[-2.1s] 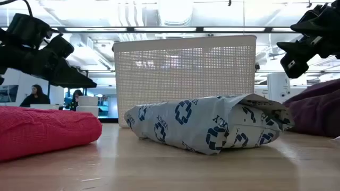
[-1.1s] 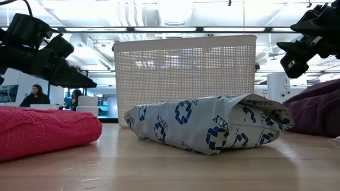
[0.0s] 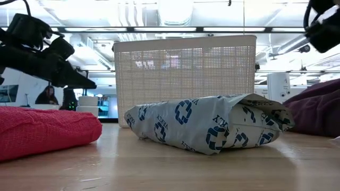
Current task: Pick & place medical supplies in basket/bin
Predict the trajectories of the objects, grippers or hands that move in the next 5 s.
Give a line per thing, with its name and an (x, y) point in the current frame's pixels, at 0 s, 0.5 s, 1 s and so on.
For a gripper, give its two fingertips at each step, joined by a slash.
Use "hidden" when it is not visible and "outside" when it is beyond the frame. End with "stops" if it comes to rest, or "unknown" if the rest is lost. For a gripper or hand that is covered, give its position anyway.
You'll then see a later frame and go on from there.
amber bottle with white cap: hidden hidden hidden hidden hidden (276, 10) (223, 23) hidden hidden hidden hidden
robot's left gripper: (93, 90)/(91, 89) (92, 92)/(90, 91) (92, 91)/(94, 83) (93, 77)/(93, 61) (99, 39)/(94, 24) (77, 5)/outside (72, 5)/outside (78, 18)/outside (83, 44)/(79, 23) (72, 83)/(69, 68) (79, 98)/(74, 92)
robot's right gripper: outside outside outside outside outside outside (210, 41)/(217, 46) (201, 58)/(207, 61) (200, 38)/(207, 42) (234, 37)/(234, 37) (262, 31)/(264, 27)

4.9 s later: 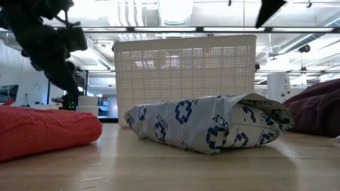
white pill bottle: (87, 111) (88, 112) (86, 108) (97, 85) (133, 44) hidden hidden hidden hidden hidden hidden
robot's left gripper: (79, 93)/(75, 86) (90, 115)/(89, 113) (100, 122)/(102, 123) (84, 92)/(84, 88) (133, 11)/(136, 6) (158, 50)/(163, 44) (112, 19)/(113, 6) (9, 68)/(18, 59) outside outside outside/(0, 128)
robot's right gripper: (256, 30)/(258, 26) (278, 42)/(278, 38) (280, 43)/(279, 40) (276, 42)/(277, 39) (266, 40)/(273, 38) (261, 39)/(269, 37) (259, 38)/(262, 38) (268, 51)/(270, 49) (273, 57)/(274, 56) (271, 59)/(274, 58) (271, 60)/(274, 58)

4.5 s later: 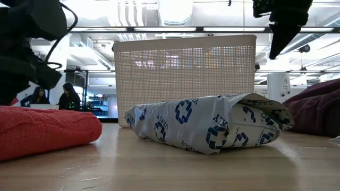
red bandage roll: (44, 132) (44, 132) (44, 132) (44, 132) (44, 132) (44, 132) (44, 132) (44, 132) (42, 131) (65, 98) (125, 41)
slim orange item: hidden hidden (24, 68) (132, 21) (166, 36) hidden hidden hidden hidden hidden hidden
robot's left gripper: outside outside/(0, 128) (39, 70)/(41, 69) (144, 6)/(149, 2) (163, 43)/(168, 40) (144, 21)/(150, 14) (93, 35)/(101, 20) (54, 93)/(77, 81) (45, 128)/(66, 125) (55, 125)/(59, 124) outside
robot's right gripper: (271, 59)/(274, 58) (271, 60)/(274, 58) (268, 59)/(270, 57) (264, 58)/(266, 56) (264, 58)/(266, 56) (260, 58)/(261, 55) (271, 58)/(271, 60) (290, 66)/(291, 66) (294, 66)/(292, 67) (294, 67)/(292, 67) (282, 62)/(281, 62)

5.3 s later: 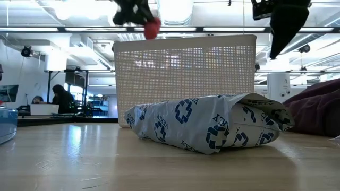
robot's left gripper: (150, 25)/(153, 22) (150, 29)/(157, 20) (117, 1)/outside outside outside outside outside outside outside outside outside
robot's right gripper: (271, 59)/(272, 60) (287, 50)/(282, 59) outside outside outside outside outside (193, 1)/(203, 9) (212, 7)/(223, 17) outside outside

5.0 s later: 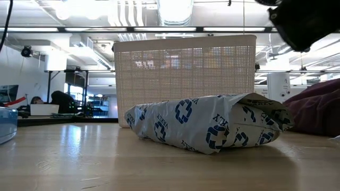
clear plastic bag: (337, 141) (326, 91) (320, 61) hidden hidden hidden hidden hidden hidden hidden hidden
robot's left gripper: outside outside outside outside (58, 13)/outside (76, 53)/(78, 30) (80, 58)/(80, 57) (102, 74)/(102, 74) (132, 78)/(132, 78) (125, 95)/(125, 95) (122, 95)/(122, 95)
robot's right gripper: outside outside outside (196, 26)/(202, 31) (206, 18)/(216, 30) (264, 33)/(280, 47) (256, 86)/(265, 92) (256, 116)/(256, 116) (242, 119)/(242, 119) (241, 128)/(241, 128) (237, 127)/(237, 127)

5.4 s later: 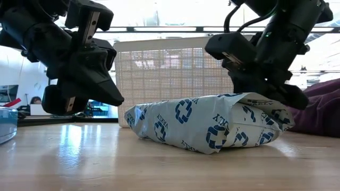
white gauze package with blue logos: (209, 124) (199, 121) (188, 119) (197, 120) (219, 122) (227, 123) (225, 122) (199, 116) (126, 94) (158, 134) (159, 134)
robot's left gripper: (117, 98)/(117, 98) (116, 99)/(116, 99) (115, 101)/(115, 101) (115, 112)/(115, 112) (113, 114)/(113, 114) (135, 79)/(135, 79) (150, 101)/(150, 101) (141, 130)/(141, 130) (139, 133)/(139, 133) (141, 111)/(141, 111) (142, 104)/(142, 104)
robot's right gripper: (231, 126)/(231, 126) (220, 132)/(220, 132) (202, 120)/(202, 120) (162, 66)/(162, 66) (139, 63)/(145, 72) (229, 98)/(242, 105) (253, 139)/(264, 141) (212, 106)/(224, 113) (168, 42)/(181, 61) (185, 62)/(207, 85) (338, 34)/outside

